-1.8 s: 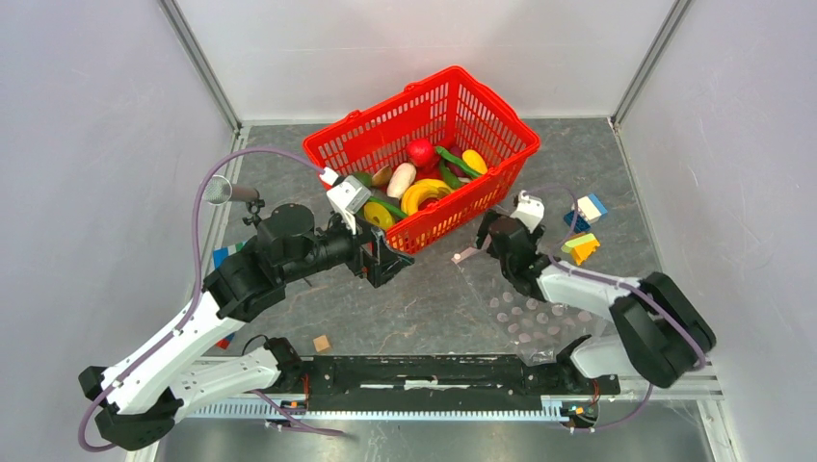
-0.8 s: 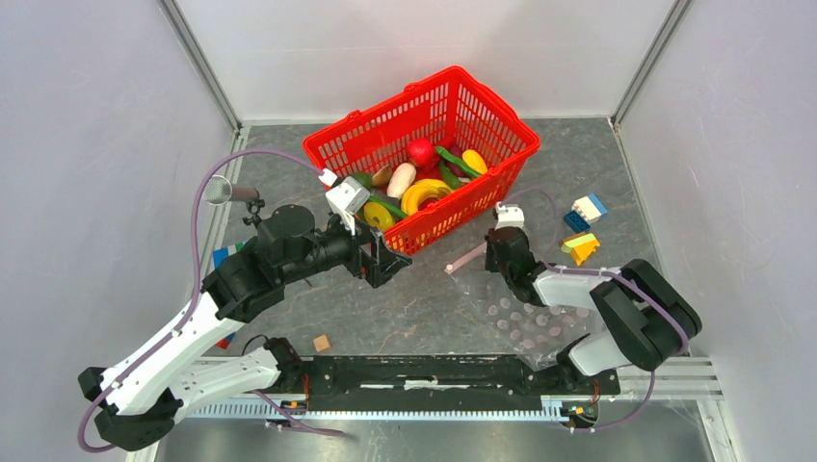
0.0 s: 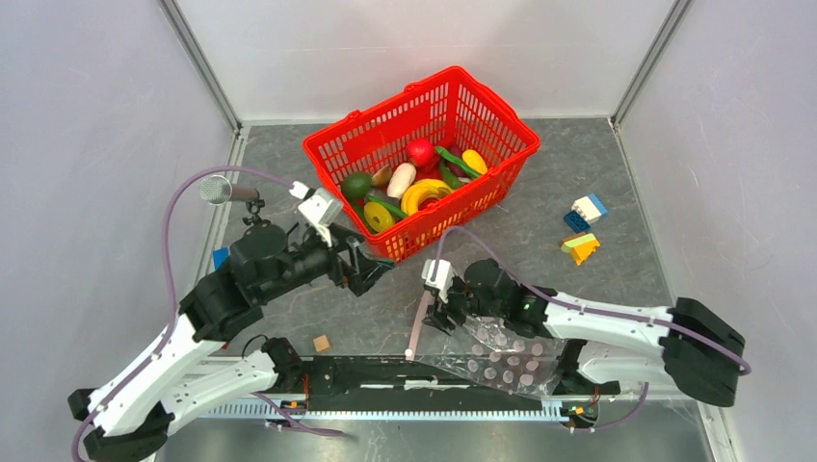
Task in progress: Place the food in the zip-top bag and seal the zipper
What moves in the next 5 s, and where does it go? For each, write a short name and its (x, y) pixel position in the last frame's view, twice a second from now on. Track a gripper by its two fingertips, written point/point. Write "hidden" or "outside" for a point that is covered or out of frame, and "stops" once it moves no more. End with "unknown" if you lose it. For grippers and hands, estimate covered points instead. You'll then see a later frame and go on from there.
clear zip-top bag: (489, 343) (488, 336) (488, 334) (488, 334) (489, 332) (494, 317) (493, 310) (492, 308) (493, 308) (502, 294) (515, 278)
robot's left gripper: (367, 237)/(394, 261) (371, 292)/(393, 309) (390, 320)/(411, 331) (409, 316)/(426, 323) (428, 324)/(430, 325) (447, 317)/(447, 317) (447, 305)/(447, 305) (450, 302)/(450, 302) (454, 302)/(454, 302) (446, 293)/(462, 310) (429, 257)/(461, 290)
robot's right gripper: (424, 320)/(431, 295) (440, 320)/(462, 307) (438, 308)/(461, 297) (442, 308)/(464, 297) (451, 307)/(475, 297) (449, 288)/(475, 279) (453, 278)/(481, 271) (451, 276)/(477, 270) (450, 275)/(469, 270) (469, 274)/(469, 274) (496, 267)/(496, 267)

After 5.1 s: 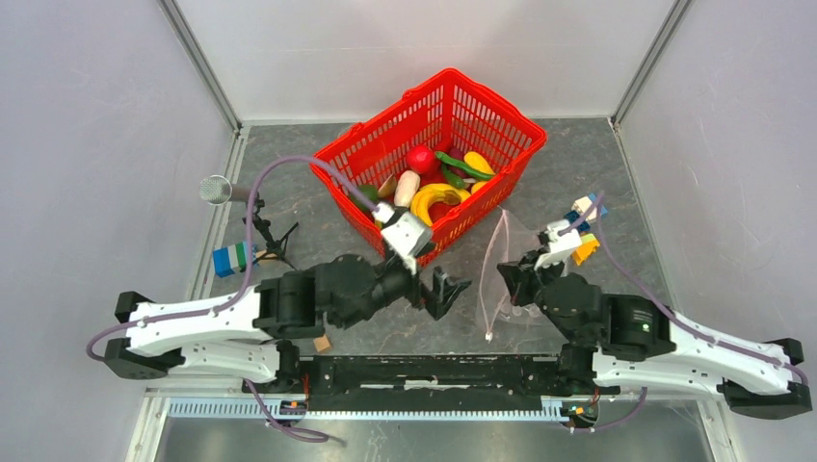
clear zip-top bag: (517, 276) (509, 264) (518, 255) (516, 254) (515, 255) (509, 258) (500, 263) (498, 263) (498, 263) (498, 263) (498, 251)
robot's left gripper: (437, 246)/(470, 278) (484, 247)/(510, 276) (489, 253)/(498, 262) (472, 233)/(474, 235) (463, 229)/(489, 249) (436, 191)/(470, 214) (412, 163)/(444, 172) (410, 154)/(441, 159) stops
robot's right gripper: (501, 263)/(501, 263) (512, 249)/(512, 249) (519, 243)/(519, 243) (539, 245)/(539, 245) (526, 243)/(526, 243) (510, 240)/(510, 240) (501, 246)/(501, 246) (496, 247)/(496, 247) (495, 246)/(495, 246) (494, 248)/(494, 248) (495, 234)/(495, 234)

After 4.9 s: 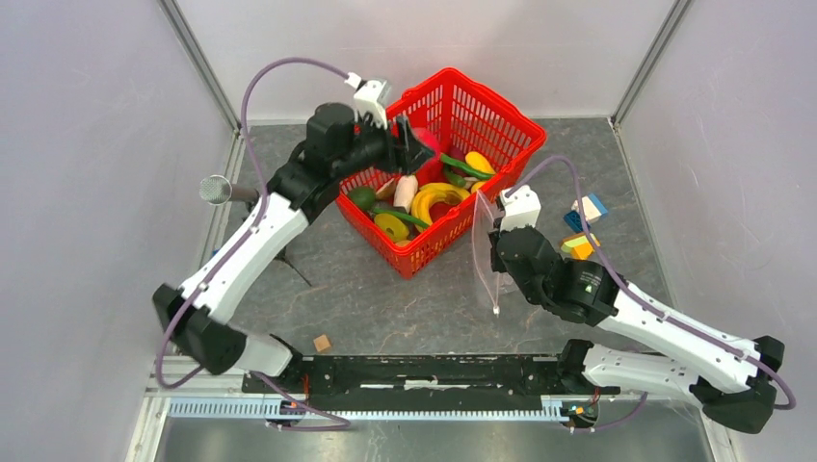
clear zip-top bag: (499, 253) (492, 245) (497, 247) (502, 249) (518, 244) (522, 243) (526, 241) (540, 223) (540, 235) (527, 243) (518, 244)
red apple: (424, 144) (468, 228) (477, 225) (485, 221) (494, 232) (503, 235) (504, 238) (532, 240) (529, 241) (526, 242) hidden
robot's left gripper: (411, 146)/(434, 153) (459, 220)/(477, 239) (465, 232)/(484, 248) (467, 217)/(493, 230) (478, 226)/(508, 250) (483, 233)/(505, 251) (485, 225)/(514, 250) (448, 192)/(483, 220) (404, 174)/(438, 192) (405, 184)/(433, 197) (410, 207)/(430, 215)
robot's right gripper: (496, 235)/(496, 235) (486, 227)/(486, 227) (496, 225)/(496, 225) (500, 233)/(500, 233) (517, 230)/(517, 230) (523, 228)/(523, 228) (520, 227)/(520, 227) (554, 211)/(554, 211) (541, 218)/(541, 218) (522, 231)/(522, 231) (514, 232)/(514, 232)

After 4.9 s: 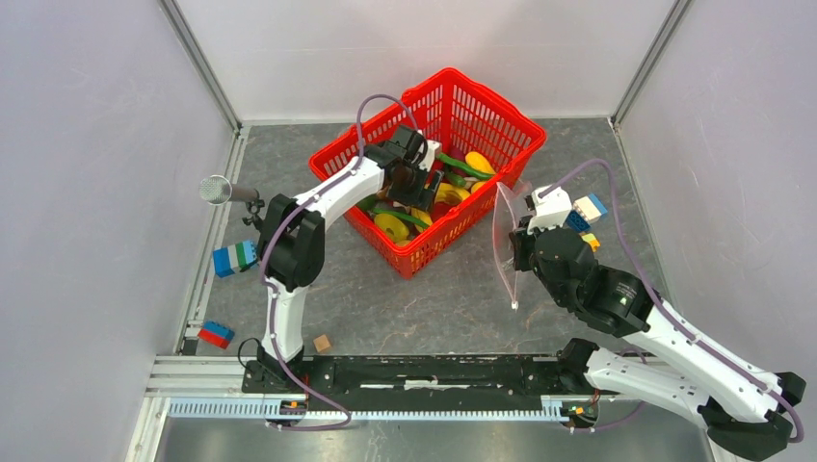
clear zip-top bag: (518, 244) (516, 245) (518, 246) (518, 246) (517, 246) (517, 246) (511, 244) (503, 241) (496, 241) stops
yellow banana bunch: (434, 203) (434, 203) (434, 203) (434, 203) (434, 201) (423, 175) (414, 168) (456, 207) (483, 228) (483, 217) (489, 215)
robot's left gripper: (410, 205)/(432, 213) (415, 210)/(423, 213) (406, 179)/(425, 184) (414, 209)/(434, 213) (418, 208)/(428, 210) (402, 170)/(412, 172) (396, 161)/(405, 164) (450, 219)/(456, 226) (465, 210)/(473, 218) (461, 206)/(472, 214) (465, 202)/(476, 208)
robot's right gripper: (515, 232)/(515, 232) (512, 233)/(512, 233) (513, 236)/(513, 236) (512, 237)/(512, 237) (511, 237)/(511, 237) (511, 238)/(511, 238) (505, 236)/(505, 236) (494, 225)/(494, 225) stops

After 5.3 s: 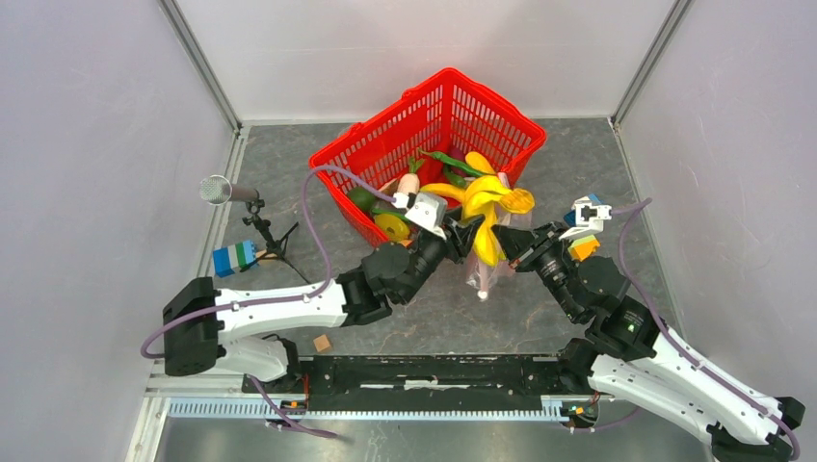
clear zip-top bag: (495, 243) (494, 246) (492, 249) (490, 250) (487, 250) (489, 249) (488, 248) (498, 257) (502, 254) (512, 258) (511, 261)
red apple: (500, 260) (500, 265) (498, 276) (494, 283) (488, 283) (491, 280) (499, 276) (517, 276) (525, 271) (535, 273) (533, 275)
yellow banana bunch: (493, 216) (488, 212) (492, 211) (492, 215) (482, 222) (477, 222) (475, 226) (496, 265) (501, 268) (512, 270) (509, 274)
robot's left gripper: (470, 208)/(482, 214) (462, 208)/(476, 213) (466, 200)/(480, 205) (472, 212)/(485, 218) (455, 219)/(468, 225) (446, 218)/(459, 224) (446, 221)/(458, 228) (454, 208)/(481, 241) (415, 190)/(449, 221) (408, 166)/(441, 187) (398, 157)/(427, 173)
robot's right gripper: (495, 225)/(495, 225) (496, 225)/(496, 225) (496, 227)/(496, 227) (494, 225)/(494, 225) (512, 226)/(512, 226) (514, 227)/(514, 227) (515, 219)/(515, 219) (509, 220)/(509, 220) (531, 205)/(531, 205) (533, 224)/(533, 224) (526, 229)/(526, 229)

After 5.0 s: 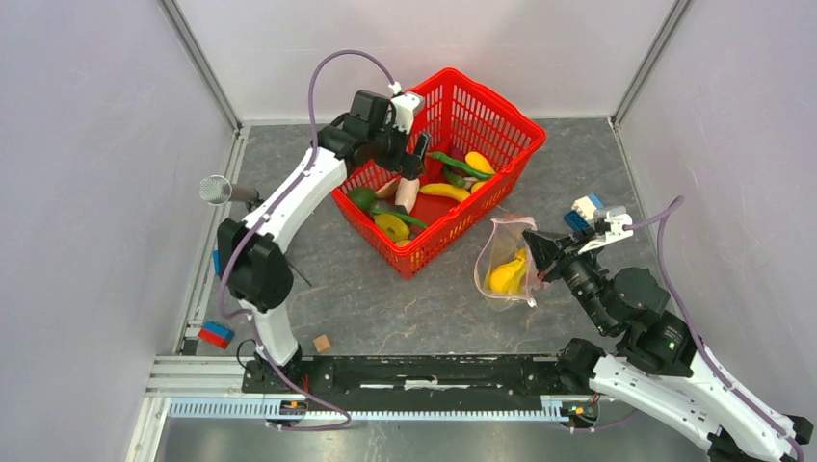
clear zip-top bag: (511, 262) (508, 261) (503, 260) (505, 259) (504, 260) (502, 261) (501, 262) (498, 262) (491, 262) (491, 258) (502, 251)
yellow banana bunch: (508, 274) (506, 274) (502, 274) (504, 272) (502, 273) (500, 273) (498, 274) (494, 274) (492, 275) (497, 275) (511, 269)
white radish with green leaves: (407, 188) (407, 188) (410, 187) (412, 186) (423, 202) (434, 218) (445, 234) (460, 278) (467, 271) (479, 259) (497, 258)
robot's left gripper: (396, 157)/(424, 172) (383, 180)/(410, 192) (394, 186)/(420, 194) (399, 191)/(423, 196) (403, 190)/(419, 194) (399, 155)/(417, 159) (434, 236)/(442, 253) (451, 291)/(459, 304) (460, 267)/(476, 276) (467, 248)/(485, 256) (471, 223)/(498, 241)
robot's right gripper: (526, 229)/(526, 229) (522, 228)/(522, 228) (514, 226)/(514, 226) (520, 225)/(520, 225) (528, 228)/(528, 228) (522, 231)/(522, 231) (513, 227)/(513, 227) (508, 226)/(508, 226) (480, 236)/(480, 236) (489, 239)/(489, 239) (536, 226)/(536, 226)

